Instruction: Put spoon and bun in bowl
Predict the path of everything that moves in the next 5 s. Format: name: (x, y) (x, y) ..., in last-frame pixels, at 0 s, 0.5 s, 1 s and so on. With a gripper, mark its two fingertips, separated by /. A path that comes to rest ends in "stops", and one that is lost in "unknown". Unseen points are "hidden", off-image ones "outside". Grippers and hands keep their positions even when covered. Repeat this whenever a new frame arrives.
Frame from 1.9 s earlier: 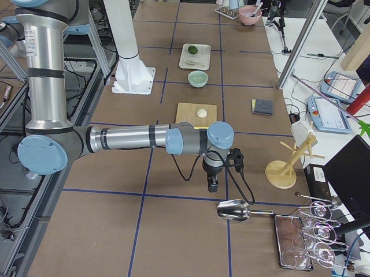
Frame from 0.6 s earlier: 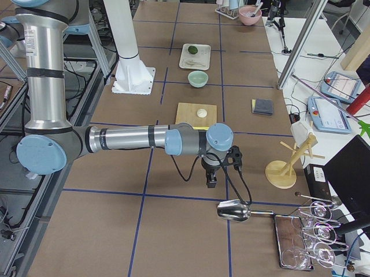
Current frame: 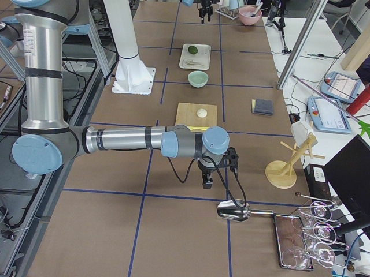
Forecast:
robot's left gripper: (208, 23)/(202, 25) (207, 46)/(201, 49) (203, 56)/(199, 61) (200, 60)/(197, 65) (198, 62)/(196, 65) (198, 63)/(197, 64) (200, 59)/(199, 60) (205, 67)/(205, 68) (205, 74)/(205, 75) (208, 69)/(208, 73) (214, 54)/(213, 58)
robot's right gripper: (203, 164)/(205, 183) (199, 166)/(202, 186) (199, 166)/(203, 185) (200, 164)/(203, 184) (200, 164)/(203, 183) (199, 163)/(203, 182) (202, 158)/(204, 177) (204, 131)/(204, 149) (202, 116)/(202, 133) (205, 107)/(204, 121) (202, 100)/(202, 112)

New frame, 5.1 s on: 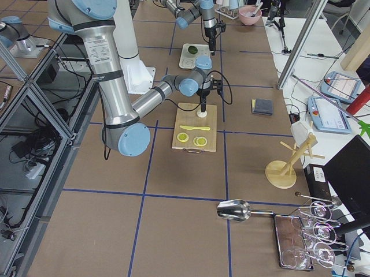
white round bun: (202, 113) (202, 113) (202, 113) (202, 112) (202, 110) (203, 107) (201, 90) (196, 74) (195, 73) (195, 77) (195, 79)
robot's left gripper: (214, 52)/(213, 56) (214, 51)/(213, 55) (214, 51)/(213, 55) (214, 50)/(213, 54) (214, 50)/(213, 54) (214, 50)/(212, 54) (214, 44)/(212, 47) (216, 36)/(214, 40) (216, 36)/(215, 40) (216, 36)/(214, 39) (217, 29)/(214, 34)
robot's right gripper: (202, 100)/(203, 112) (202, 105)/(203, 116) (202, 108)/(202, 118) (201, 108)/(202, 119) (201, 112)/(201, 118) (202, 108)/(203, 111) (204, 89)/(204, 92) (195, 72)/(195, 76) (195, 68)/(194, 75) (201, 69)/(198, 79) (210, 85)/(207, 98)

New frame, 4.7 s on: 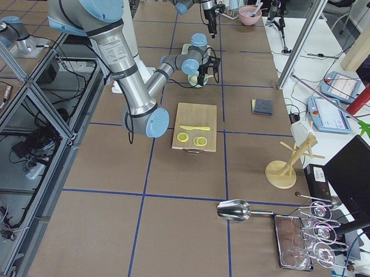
robot's left gripper: (216, 34)/(214, 38) (219, 23)/(215, 28) (223, 7)/(217, 12) (219, 2)/(214, 7) outside/(211, 2) outside outside/(212, 3) outside/(212, 4) outside stops
robot's right gripper: (206, 75)/(202, 86) (213, 97)/(211, 110) (212, 127)/(213, 143) (210, 143)/(213, 161) (209, 146)/(212, 163) (209, 151)/(212, 169) (209, 150)/(212, 169) (209, 149)/(211, 167) (208, 148)/(211, 166) (208, 145)/(211, 163) (212, 141)/(215, 160)

